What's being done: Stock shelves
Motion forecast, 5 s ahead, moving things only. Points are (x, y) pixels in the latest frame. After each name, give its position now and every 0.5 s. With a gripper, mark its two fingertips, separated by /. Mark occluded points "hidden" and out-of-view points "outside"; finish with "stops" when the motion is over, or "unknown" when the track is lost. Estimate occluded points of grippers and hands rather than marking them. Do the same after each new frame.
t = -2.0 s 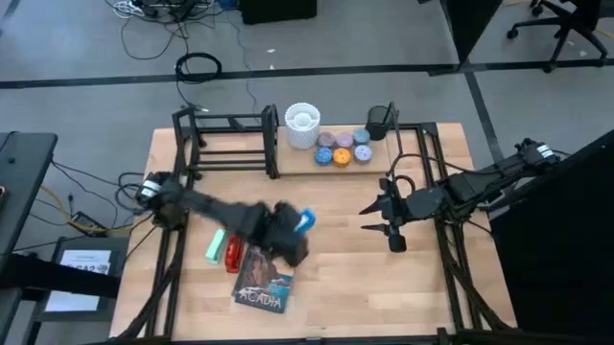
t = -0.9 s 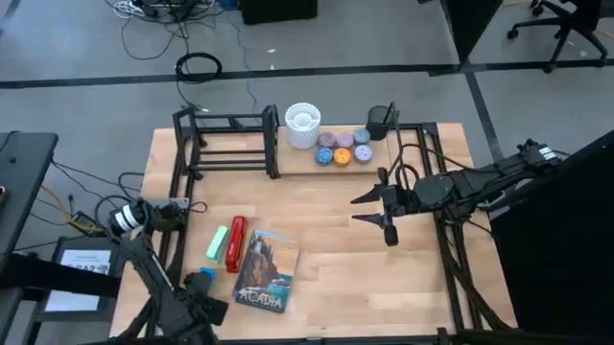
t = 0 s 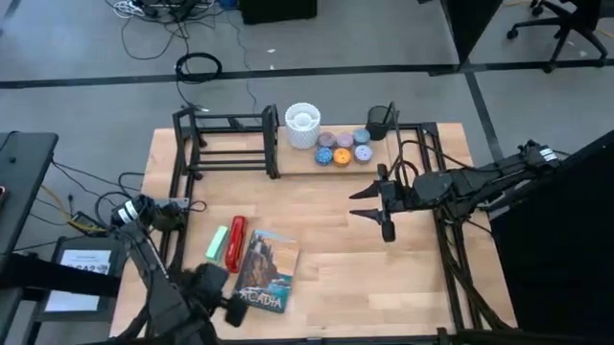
left gripper: (214, 290)/(190, 280) (248, 256)/(227, 247) (281, 222)/(264, 215) (295, 208)/(280, 202) (296, 209)/(281, 202) (297, 209)/(280, 200) (297, 208)/(279, 197) (298, 208)/(277, 193) (304, 210)/(282, 193) (314, 215)/(292, 196) (319, 207)/(299, 192)
right gripper: (348, 197)/(349, 212) (356, 165)/(358, 178) (364, 133)/(368, 145) (369, 121)/(372, 131) (371, 124)/(374, 130) (378, 149)/(382, 154) (390, 189)/(394, 195) (401, 229)/(406, 236) (413, 250)/(417, 256) (425, 257)/(429, 264) (415, 249)/(421, 260)

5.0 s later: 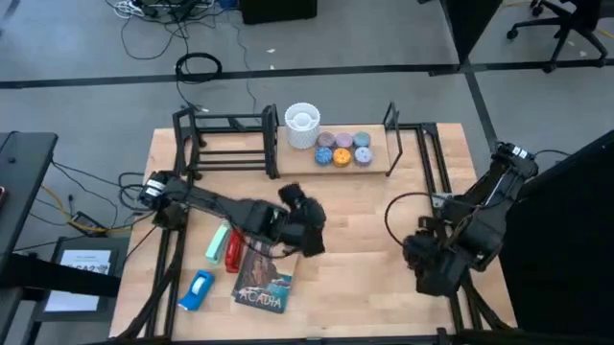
white woven basket: (302, 126) hidden hidden hidden (336, 126) (390, 221) (394, 219) (397, 217) (405, 214) (411, 213) (413, 213)
left gripper: (319, 207)/(299, 192) (316, 127)/(303, 111) (313, 124)/(306, 114) (318, 116)/(312, 108) (337, 134)/(331, 127) (389, 229)/(388, 221) (391, 228)/(389, 220) (393, 227)/(391, 219) (393, 224)/(389, 212) (384, 228)/(380, 212) (362, 241)/(363, 225)
right gripper: (415, 249)/(421, 260) (396, 237)/(395, 253) (394, 234)/(392, 249) (397, 233)/(395, 250) (402, 232)/(400, 249) (408, 224)/(407, 242) (408, 226)/(407, 244) (409, 229)/(407, 246) (408, 228)/(406, 245) (401, 221)/(401, 238) (387, 204)/(391, 223)

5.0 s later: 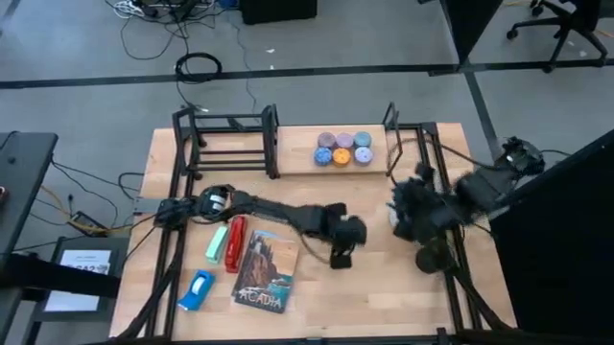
left gripper: (362, 241)/(363, 225) (338, 249)/(338, 238) (319, 230)/(315, 224) (316, 227)/(313, 221) stops
right gripper: (387, 204)/(391, 223) (363, 149)/(370, 167) (352, 141)/(363, 156) (351, 146)/(365, 159) (354, 148)/(365, 161) (354, 150)/(364, 163) (354, 196)/(363, 210) (367, 253)/(376, 268) (387, 271)/(397, 286) (383, 252)/(394, 268) (372, 205)/(383, 221)

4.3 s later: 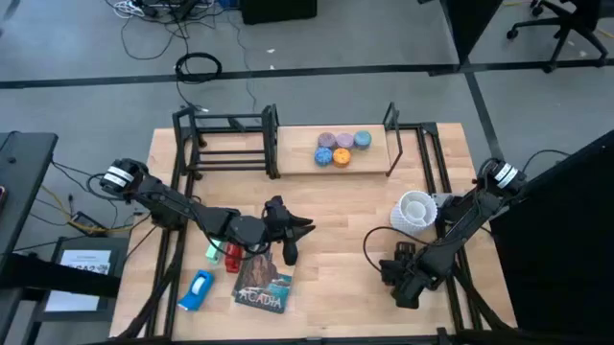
teal round tin: (362, 140) (362, 140) (362, 140) (362, 140) (362, 140) hidden hidden hidden hidden hidden (383, 264)
right gripper: (388, 270)/(398, 287) (376, 224)/(387, 240) (365, 177)/(376, 193) (354, 130)/(366, 146) (354, 134)/(366, 147) (359, 131)/(370, 144) (352, 196)/(361, 210) (358, 244)/(366, 258) (373, 256)/(385, 271) (363, 232)/(374, 250) (334, 153)/(340, 172)

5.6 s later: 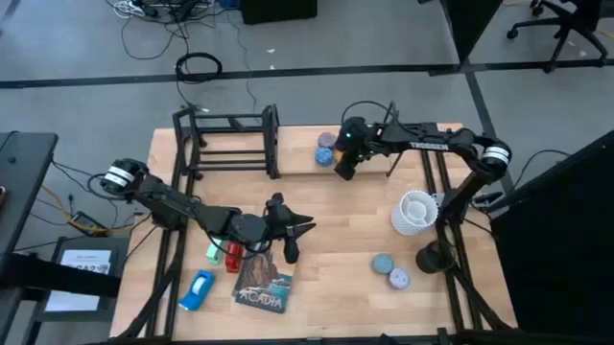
orange round tin: (342, 157) (347, 159) (347, 158) (347, 158) hidden hidden (368, 264) stops
left gripper: (317, 224)/(314, 218) (317, 224)/(314, 218) (317, 224)/(314, 218) (317, 224)/(314, 218) (317, 224)/(314, 218) (317, 224)/(314, 218) (317, 223)/(314, 218) (317, 222)/(314, 216) (317, 220)/(314, 215) (318, 212)/(315, 206) (318, 212)/(315, 206)
right gripper: (336, 148)/(344, 166) (346, 148)/(354, 165) (340, 148)/(349, 166) (339, 150)/(348, 166) (340, 162)/(348, 177) (345, 209)/(351, 225) (360, 249)/(369, 264) (353, 220)/(360, 236) (341, 174)/(345, 193) (335, 138)/(345, 150) (339, 134)/(348, 150)

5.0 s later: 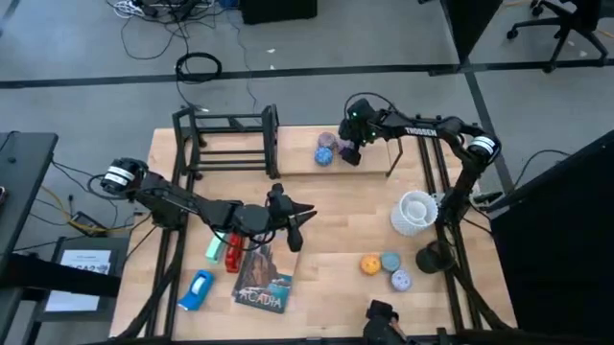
pink round tin: (344, 142) (344, 142) (344, 166) (342, 214) (339, 257) hidden hidden (383, 287) stops
left gripper: (318, 212)/(315, 206) (318, 212)/(315, 206) (318, 212)/(315, 206) (318, 214)/(315, 208) (319, 218)/(316, 211) (319, 216)/(316, 210) (319, 214)/(316, 209) (330, 194)/(319, 181) (334, 169)/(316, 153) (333, 161)/(316, 150) (332, 161)/(318, 150)
right gripper: (339, 134)/(348, 150) (339, 134)/(347, 150) (342, 158)/(348, 175) (341, 205)/(347, 222) (342, 252)/(351, 269) (355, 263)/(366, 278) (368, 274)/(382, 287) (372, 270)/(389, 284) (372, 255)/(388, 274) (376, 250)/(390, 269) (376, 250)/(390, 269)

